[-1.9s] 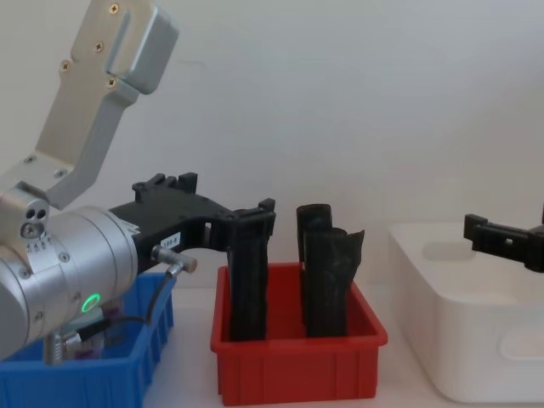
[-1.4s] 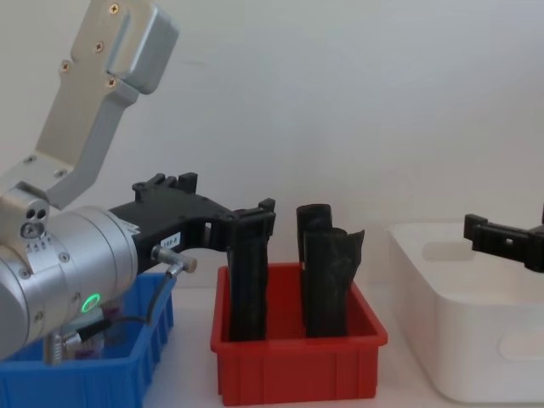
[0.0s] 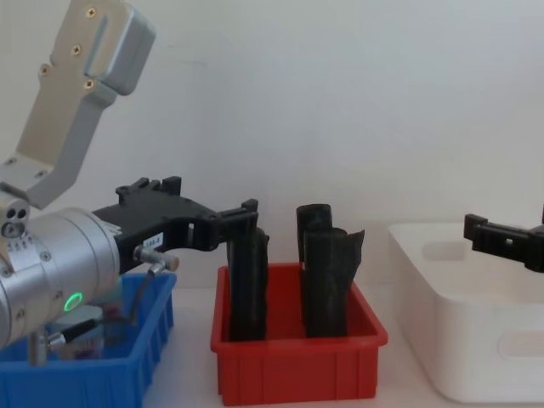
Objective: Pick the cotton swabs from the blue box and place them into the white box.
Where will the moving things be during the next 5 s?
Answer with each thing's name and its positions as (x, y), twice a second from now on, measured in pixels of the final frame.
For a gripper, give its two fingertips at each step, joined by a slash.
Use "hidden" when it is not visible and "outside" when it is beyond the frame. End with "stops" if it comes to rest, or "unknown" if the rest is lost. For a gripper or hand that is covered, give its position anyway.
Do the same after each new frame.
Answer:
clear swab jar with blue lid: (81, 349) (81, 349) (81, 349) (81, 349) (81, 349) (81, 347) (84, 336) (93, 309) (136, 250) (198, 208) (248, 193)
left gripper: (252, 216)/(173, 190) (205, 235)/(131, 215) (159, 253)/(90, 241) (125, 284)/(59, 274) (106, 307)/(43, 298) (104, 316)/(54, 310) (107, 308)/(68, 303) (118, 281)/(81, 276) (163, 220)/(124, 213) (225, 173)/(190, 168) (274, 150)/(243, 147)

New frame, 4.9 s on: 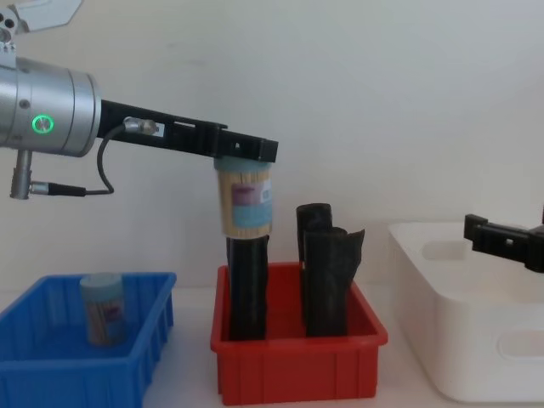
clear swab jar with blue lid: (245, 195) (258, 188) (271, 181) (272, 181) (273, 180) (273, 180) (273, 180) (271, 181) (274, 181) (280, 181) (363, 153)
left gripper: (271, 151)/(241, 149) (285, 144)/(254, 142) (298, 137)/(267, 136) (300, 136)/(268, 135) (301, 135)/(269, 134) (301, 135)/(269, 134) (301, 135)/(269, 134) (300, 135)/(269, 134) (304, 135)/(257, 131) (309, 135)/(242, 127) (309, 135)/(238, 126)
right gripper: (471, 228)/(542, 215) (436, 225)/(509, 207) (400, 221)/(473, 199) (347, 208)/(416, 184) (298, 197)/(364, 172) (269, 197)/(332, 173) (245, 209)/(308, 187) (238, 213)/(282, 195) (242, 212)/(281, 195) (248, 210)/(286, 194) (330, 187)/(370, 176)

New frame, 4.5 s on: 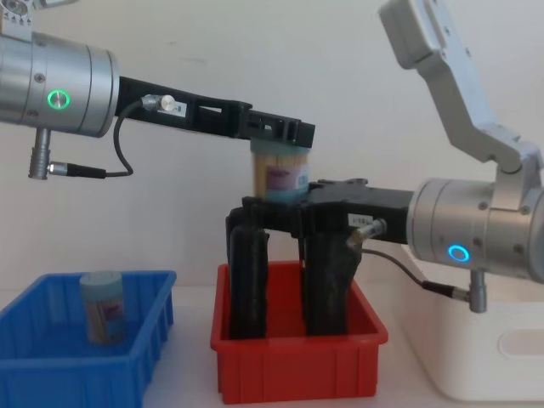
clear swab jar with blue lid: (280, 181) (363, 153) (446, 159) (491, 181) (478, 212) hidden hidden hidden hidden hidden hidden
left gripper: (309, 135)/(242, 127) (309, 135)/(238, 126) (309, 135)/(237, 126) (309, 135)/(237, 126) (309, 135)/(237, 126) (309, 135)/(237, 126) (309, 135)/(237, 126) (309, 135)/(237, 126) (305, 149)/(235, 138) (301, 167)/(233, 153) (290, 190)/(221, 168)
right gripper: (248, 210)/(286, 194) (330, 187)/(370, 176) (412, 191)/(452, 184) (457, 209)/(496, 204) (449, 238)/(484, 233) (435, 260)/(484, 252) (431, 247)/(487, 235) (438, 221)/(497, 208) (443, 217)/(504, 203) (448, 218)/(511, 204) (456, 224)/(525, 210)

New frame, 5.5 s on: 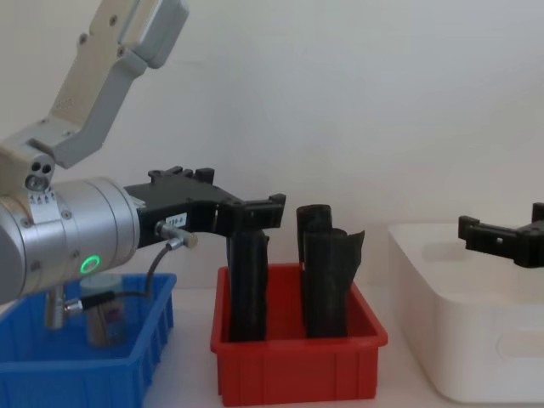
black garbage bag roll: (327, 296) (327, 296) (327, 296) (327, 296) (327, 296) (327, 296) (327, 296) (326, 296) (325, 295) (323, 295) (328, 276)
left gripper: (279, 210)/(206, 181) (269, 216)/(190, 187) stops
right gripper: (464, 228)/(539, 214) (471, 228)/(542, 215) (471, 228)/(542, 215) (459, 231)/(532, 218) (447, 235)/(520, 220) (435, 239)/(508, 223) (381, 241)/(445, 223) (347, 250)/(403, 233) (318, 261)/(367, 245) (295, 269)/(334, 255) (304, 248)/(335, 236)

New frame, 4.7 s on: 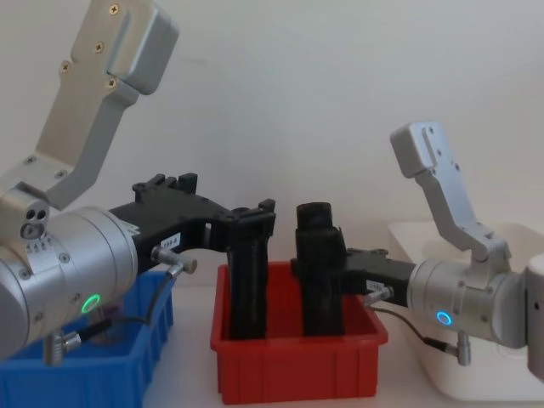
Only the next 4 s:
black garbage bag roll: (321, 294) (333, 264) (356, 194) (400, 155) (443, 156) (484, 215) (525, 275) (536, 297) (514, 318)
right gripper: (296, 268)/(327, 256) (309, 235)/(341, 224) (333, 159)/(367, 151) (376, 117)/(414, 110) (417, 95)/(458, 90) (456, 103)/(497, 99) (495, 111)/(536, 109) (504, 116)/(542, 113) (505, 117)/(542, 115)

